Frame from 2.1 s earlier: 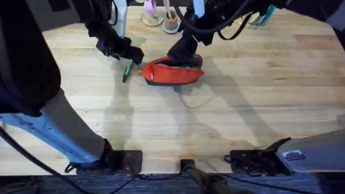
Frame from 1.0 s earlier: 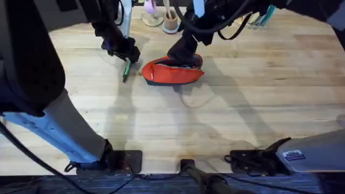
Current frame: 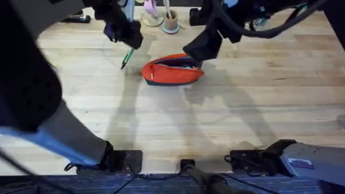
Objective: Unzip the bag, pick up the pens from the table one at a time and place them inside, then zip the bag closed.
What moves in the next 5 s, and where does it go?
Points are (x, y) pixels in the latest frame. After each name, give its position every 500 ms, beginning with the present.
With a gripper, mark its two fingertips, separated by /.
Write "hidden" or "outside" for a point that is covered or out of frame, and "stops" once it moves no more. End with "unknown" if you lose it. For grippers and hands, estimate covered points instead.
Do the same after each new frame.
green pen: (132, 51) (147, 40) (166, 37) (183, 50) (183, 61) (177, 65) (175, 66) (174, 66) stops
robot's left gripper: (136, 46)/(136, 46) (156, 26)/(156, 26) (175, 30)/(175, 30) (198, 43)/(198, 43) (193, 58)/(193, 58) (179, 63)/(179, 63) (174, 54)/(183, 73) (173, 54)/(183, 73) (162, 49)/(173, 70) (150, 48)/(160, 71) (138, 58)/(146, 78)
robot's right gripper: (182, 45)/(196, 16) (195, 51)/(211, 21) (202, 77)/(219, 50) (202, 74)/(220, 46) (202, 71)/(220, 43) (201, 71)/(219, 44) (201, 71)/(219, 44) (200, 72)/(218, 45) (197, 70)/(215, 44) stops

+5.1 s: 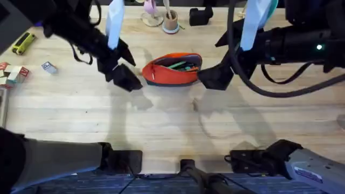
robot's left gripper: (137, 64)/(144, 83) (134, 58)/(140, 79) (132, 58)/(136, 82) stops
robot's right gripper: (197, 70)/(214, 44) (196, 67)/(214, 41) (196, 66)/(214, 40) (184, 77)/(198, 50) (163, 78)/(179, 55) (151, 72)/(173, 62) (143, 74)/(166, 63) (135, 81)/(158, 70) (135, 77)/(160, 68) (130, 74)/(154, 66) (142, 68)/(158, 65)

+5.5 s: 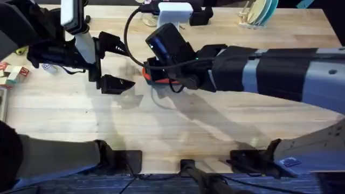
robot's left gripper: (132, 56)/(136, 81) (132, 56)/(136, 81) (132, 54)/(135, 79) (140, 56)/(143, 77) (153, 51)/(155, 73) (154, 58)/(156, 70) (155, 64)/(155, 64) stops
robot's right gripper: (153, 65)/(153, 65) (155, 63)/(155, 63) (154, 61)/(154, 61) (155, 61)/(155, 61) (155, 60)/(155, 60) (155, 60)/(155, 60) (162, 57)/(162, 57) (184, 52)/(184, 52) (199, 49)/(199, 49) (211, 49)/(211, 49) (212, 59)/(212, 59)

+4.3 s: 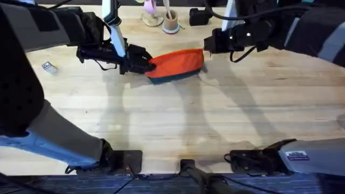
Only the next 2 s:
robot's left gripper: (156, 65)/(156, 65) (156, 65)/(156, 65) (156, 65)/(156, 65) (155, 63)/(156, 66) (153, 56)/(157, 75)
robot's right gripper: (210, 46)/(210, 46) (212, 57)/(212, 57) (212, 53)/(226, 53) (213, 39)/(238, 37) (213, 39)/(238, 37)

